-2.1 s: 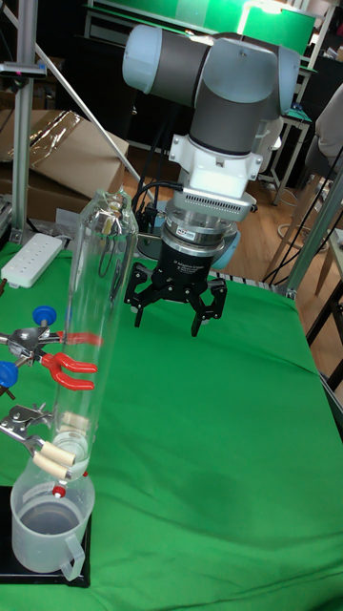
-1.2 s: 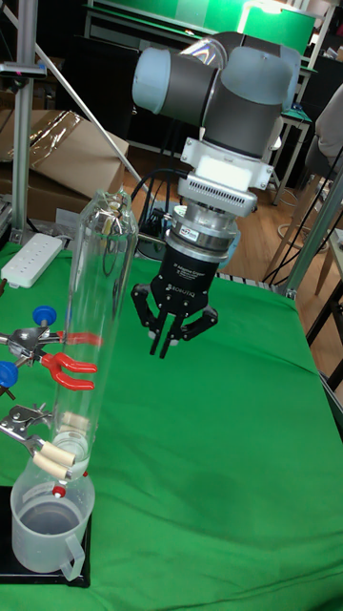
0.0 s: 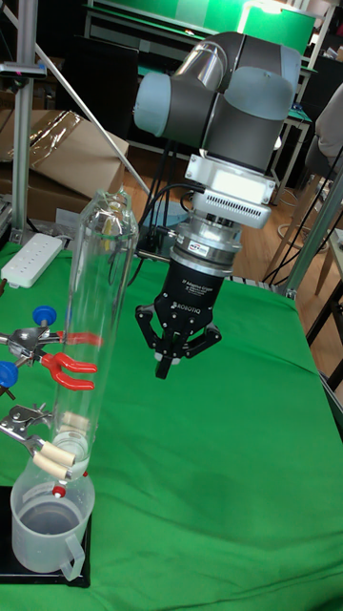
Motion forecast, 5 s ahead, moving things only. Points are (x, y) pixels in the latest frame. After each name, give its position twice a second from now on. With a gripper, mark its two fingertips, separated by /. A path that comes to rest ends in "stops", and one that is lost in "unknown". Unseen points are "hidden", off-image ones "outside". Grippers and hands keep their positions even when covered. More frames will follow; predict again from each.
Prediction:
black two-finger gripper: (158, 377)/(163, 379) (162, 373)/(167, 374) (165, 371)/(170, 372) (162, 381)/(167, 382) (153, 407)/(159, 409) (154, 419)/(159, 420) (157, 429)/(162, 431) (160, 439)/(166, 441) (156, 440)/(162, 442) (153, 441)/(158, 443) (151, 443)/(157, 446)

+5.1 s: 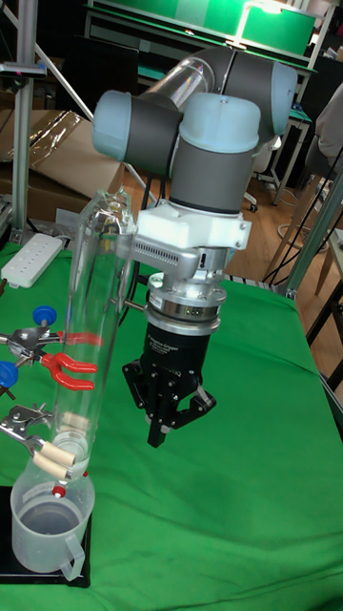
black two-finger gripper: (151, 444)/(156, 446) (153, 447)/(158, 449) (146, 445)/(152, 447) (137, 444)/(143, 446) (118, 448)/(124, 450) (110, 458)/(116, 460) (102, 467)/(108, 470) (97, 470)/(103, 473) (92, 474)/(98, 476) (88, 476)/(94, 479) (88, 476)/(94, 479)

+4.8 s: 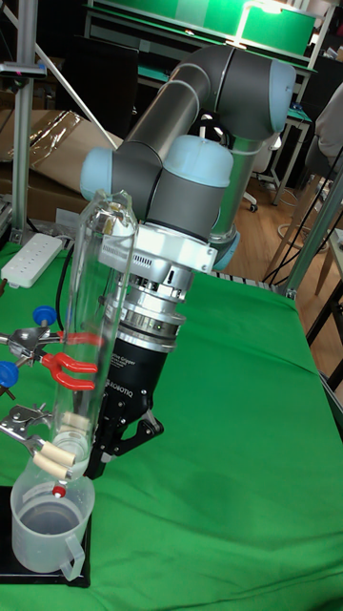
black two-finger gripper: (88, 476)/(94, 479) (88, 476)/(93, 479) (87, 477)/(92, 479) (86, 477)/(91, 479) (85, 476)/(91, 479) (85, 476)/(90, 479) (84, 476)/(89, 478) (83, 476)/(88, 478) (82, 476)/(88, 478) stops

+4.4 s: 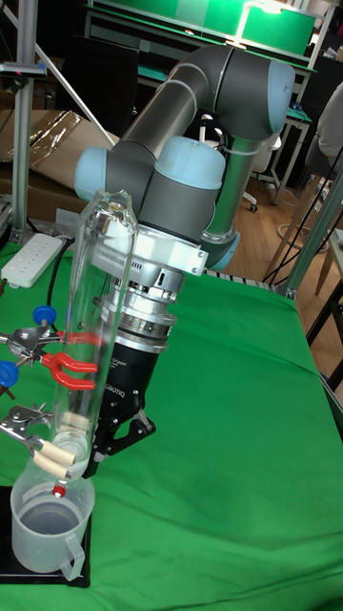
black two-finger gripper: (81, 476)/(87, 478) (80, 476)/(86, 478) (79, 476)/(85, 478) (78, 476)/(83, 478) (77, 476)/(83, 479) (76, 476)/(82, 479) (76, 476)/(81, 479) (75, 477)/(80, 479) (81, 478)/(86, 480) (87, 478)/(92, 481) (99, 474)/(105, 477)

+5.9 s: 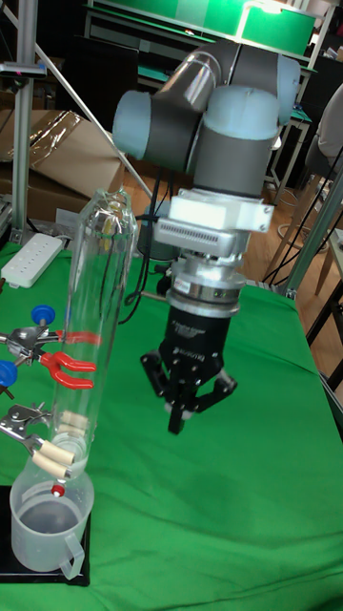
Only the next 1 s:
black two-finger gripper: (171, 432)/(176, 434) (182, 401)/(188, 402) (194, 370)/(199, 371)

